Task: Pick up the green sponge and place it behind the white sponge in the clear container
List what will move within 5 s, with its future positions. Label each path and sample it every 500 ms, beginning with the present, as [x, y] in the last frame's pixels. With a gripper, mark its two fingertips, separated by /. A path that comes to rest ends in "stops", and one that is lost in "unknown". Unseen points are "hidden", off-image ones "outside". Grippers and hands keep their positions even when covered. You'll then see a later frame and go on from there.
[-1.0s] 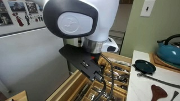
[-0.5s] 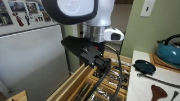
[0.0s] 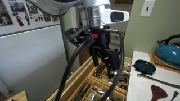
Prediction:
black robot gripper: [96, 66]/[111, 77] [101, 72]/[114, 88] outside outside outside outside outside outside outside outside outside

